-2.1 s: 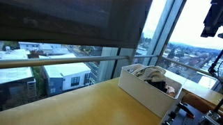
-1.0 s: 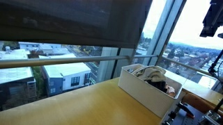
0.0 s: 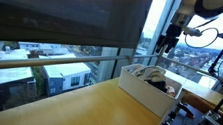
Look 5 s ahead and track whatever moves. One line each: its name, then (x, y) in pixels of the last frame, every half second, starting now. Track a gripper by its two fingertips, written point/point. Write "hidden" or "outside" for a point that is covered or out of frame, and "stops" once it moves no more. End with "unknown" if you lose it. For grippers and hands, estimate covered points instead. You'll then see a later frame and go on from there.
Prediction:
cream towel: (150, 74) (150, 74) (150, 76) (150, 78) (149, 76) (149, 62) (142, 43) (123, 53) (98, 113) stops
black garment: (156, 86) (156, 86) (156, 87) (156, 88) (156, 87) (154, 84) (152, 82) stops
peach garment: (162, 86) (162, 86) (162, 87) (162, 87) (162, 87) (159, 83) (156, 81) stops
gripper: (166, 52)/(158, 52) (161, 67)/(153, 67) (162, 80)/(153, 81) (160, 87)/(152, 88) (155, 83)/(152, 83) (158, 61)/(156, 60) (155, 33)/(154, 33) (142, 38)/(140, 39) (136, 49)/(129, 52) (145, 42)/(135, 45) (151, 53)/(142, 56)

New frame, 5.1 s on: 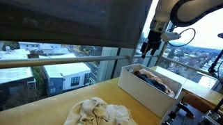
black garment: (152, 82) (152, 82) (152, 83) (153, 84) (153, 84) (154, 80) (153, 70) (147, 51) (141, 46) (120, 64) (102, 89)
peach garment: (156, 81) (156, 81) (157, 82) (157, 83) (158, 83) (159, 79) (159, 68) (151, 48) (137, 46) (124, 62) (117, 86)
gripper: (151, 55)/(143, 58) (155, 69)/(147, 72) (156, 81)/(148, 84) (156, 85)/(148, 87) (154, 86)/(149, 87) (155, 77)/(154, 77) (160, 56)/(159, 56) (159, 20)/(158, 19) outside (127, 13)/(126, 12) (123, 28)/(120, 28)

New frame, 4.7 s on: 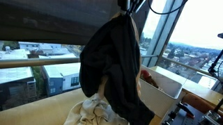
black garment: (113, 71) (93, 105) (91, 108) stops
peach garment: (120, 68) (115, 102) (115, 105) stops
red, green and brown plush toy: (145, 78) (145, 78) (145, 78) (145, 78) (145, 78) (145, 78) (145, 79) (145, 79) (144, 78) (144, 69) (144, 52)
lilac checkered cloth: (153, 89) (153, 89) (153, 89) (153, 89) (153, 89) (153, 89) (153, 89) (153, 89) (153, 88) (151, 83) (150, 74)
gripper: (123, 24)/(122, 24) (125, 27)/(118, 27) (133, 24)/(121, 23) (141, 35)/(131, 36) (148, 52)/(140, 53) (151, 69)/(143, 71) (152, 78)/(144, 80) (152, 85)/(145, 87) (149, 86)/(145, 87) (148, 78)/(147, 78) (151, 61)/(150, 61)

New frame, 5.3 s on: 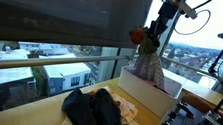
red, green and brown plush toy: (145, 40) (141, 2) (125, 0) (126, 38) (126, 76) (130, 94) (129, 102) stops
lilac checkered cloth: (149, 69) (143, 80) (148, 85) stops
gripper: (151, 41)/(150, 41) outside outside (126, 38)/(124, 39) (134, 71)/(132, 73) (139, 86)/(136, 89) (141, 72)/(134, 78) (144, 59)/(136, 63) (148, 62)/(140, 65) (148, 71)/(140, 73) (146, 82)/(137, 84)

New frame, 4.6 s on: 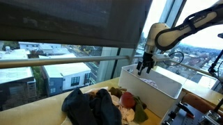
lilac checkered cloth: (148, 85) (148, 86) (151, 87) (152, 87) (152, 85) (153, 74) (155, 62) (154, 37) (145, 46) (131, 72) (118, 99)
dusty red cloth: hidden hidden hidden hidden hidden hidden (153, 74) (150, 56) hidden hidden hidden
gripper: (147, 73)/(139, 75) (146, 85)/(137, 86) (151, 92)/(142, 92) (150, 93)/(144, 93) (148, 92)/(146, 92) (149, 81)/(149, 81) (153, 64)/(153, 64) (154, 37)/(154, 37) (147, 14)/(147, 14) (130, 48)/(130, 48) (128, 68)/(124, 70)

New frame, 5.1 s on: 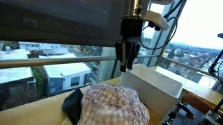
black garment: (91, 108) (91, 108) (91, 108) (91, 108) (91, 108) (91, 109) (91, 110) (91, 109) (91, 109) (92, 108) (106, 91)
lilac checkered cloth: (114, 106) (114, 106) (114, 106) (114, 106) (114, 106) (113, 108) (113, 109) (114, 106) (115, 99) (116, 92) (137, 63)
dusty red cloth: hidden hidden hidden hidden hidden hidden hidden hidden hidden (131, 114) (146, 81)
gripper: (129, 69)/(123, 71) (131, 63)/(120, 67) (132, 62)/(121, 66) (139, 56)/(132, 57) (130, 74)/(124, 81) (113, 95)/(105, 106) (109, 111)/outside (111, 116)/(105, 124) (113, 116)/(111, 118) (113, 95)/(113, 95) (131, 55)/(131, 55)

